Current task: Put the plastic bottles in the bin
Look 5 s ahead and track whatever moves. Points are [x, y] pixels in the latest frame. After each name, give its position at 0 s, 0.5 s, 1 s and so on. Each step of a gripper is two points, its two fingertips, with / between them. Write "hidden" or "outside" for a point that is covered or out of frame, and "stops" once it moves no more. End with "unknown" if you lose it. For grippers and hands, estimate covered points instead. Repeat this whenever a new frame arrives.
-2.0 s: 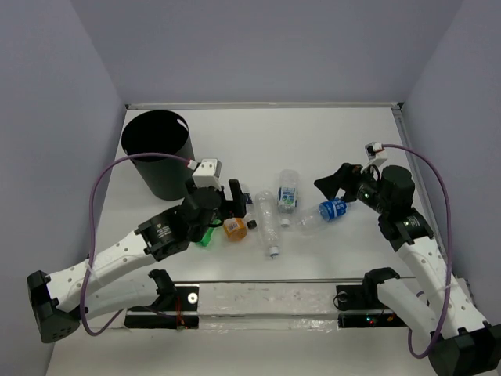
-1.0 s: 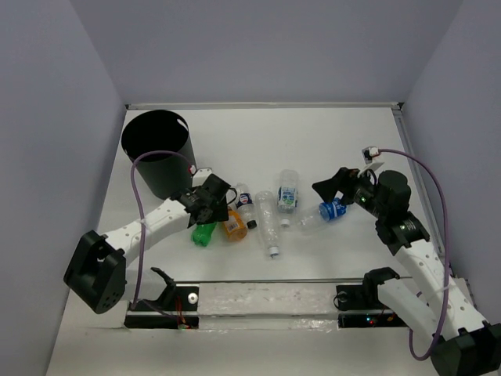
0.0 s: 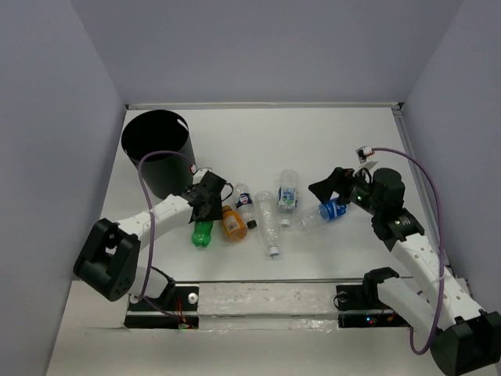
green plastic bottle: [204, 224] [201, 179] [166, 117] hidden hidden hidden hidden hidden hidden hidden hidden
clear bottle with green and blue label: [287, 197] [287, 197] [287, 197] [287, 197] [287, 195] [283, 163] [197, 106] [162, 126] [160, 141] [158, 156] [157, 158]
robot's left gripper: [196, 217]/[214, 215] [192, 170]/[212, 165] [140, 101]/[163, 89] [128, 112]/[149, 101] [131, 115]/[159, 101] [144, 132]/[172, 125] [145, 168]/[170, 160] [157, 199]/[177, 187] [192, 208]/[210, 198] [220, 222]/[241, 214] [217, 222]/[237, 215]
robot's right gripper: [308, 186]/[325, 184] [292, 189]/[311, 189] [279, 180]/[303, 177] [277, 184]/[300, 180] [281, 179]/[296, 176] [278, 140]/[296, 138] [187, 68]/[204, 61] [151, 107]/[166, 99] [157, 106]/[181, 89] [249, 160]/[272, 149] [254, 196]/[274, 185]

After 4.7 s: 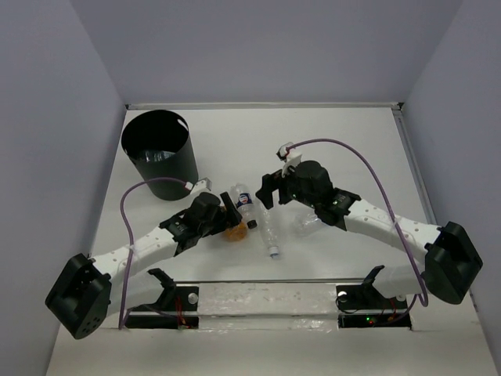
orange bottle: [233, 224] [225, 220] [190, 169] [150, 110] hidden [175, 143] stops
small Pepsi bottle with black cap: [244, 204] [244, 204] [244, 204] [244, 204] [243, 204] [232, 188] [198, 152] [161, 122] hidden hidden hidden
clear unlabelled bottle: [268, 222] [268, 222] [268, 222] [268, 222] [270, 222] [277, 222] [282, 222] stops
robot's left gripper: [218, 223]/[240, 215] [218, 221]/[234, 215] [187, 170]/[206, 162] [138, 120]/[160, 108] [131, 127]/[157, 113] [127, 130]/[155, 116] [118, 146]/[144, 133] [119, 147]/[145, 134] [139, 135]/[166, 128] [254, 184]/[278, 187] [272, 191]/[295, 195]
robot's right gripper: [256, 192]/[276, 181] [252, 197]/[271, 187] [238, 187]/[257, 178] [232, 199]/[250, 189] [227, 203]/[245, 192] [227, 199]/[241, 191] [166, 102]/[182, 90] [145, 116]/[158, 108] [157, 106]/[179, 95] [305, 157]/[327, 161] [334, 191]/[358, 201]

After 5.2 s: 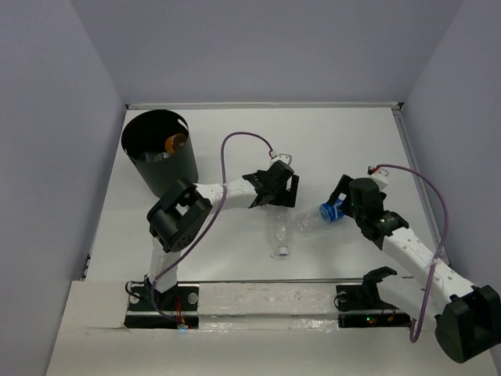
clear unlabelled bottle: [282, 222] [263, 207] [198, 147] [163, 125] [152, 130] [148, 132] [146, 132] [146, 132] [138, 135] [140, 137] [144, 141]
clear bottle with blue label: [323, 215] [323, 217] [326, 216] [327, 215] [327, 210] [311, 193] [230, 143] [169, 93] [162, 118] [162, 125] [164, 126]
robot's left gripper: [269, 196]/[292, 201] [270, 190]/[287, 194] [159, 104]/[181, 94] [111, 95]/[132, 83] [116, 122]/[142, 109] [111, 112]/[140, 94] [114, 145]/[141, 132] [110, 156]/[136, 145] [109, 158]/[135, 147] [107, 158]/[133, 147] [104, 159]/[130, 146]
robot's right gripper: [333, 194]/[356, 205] [324, 201]/[345, 213] [322, 196]/[337, 207] [325, 196]/[338, 206] [324, 194]/[337, 203] [311, 180]/[324, 187] [212, 125]/[230, 119] [152, 82]/[170, 72] [146, 113]/[161, 102] [146, 128]/[164, 115] [149, 119]/[171, 102]

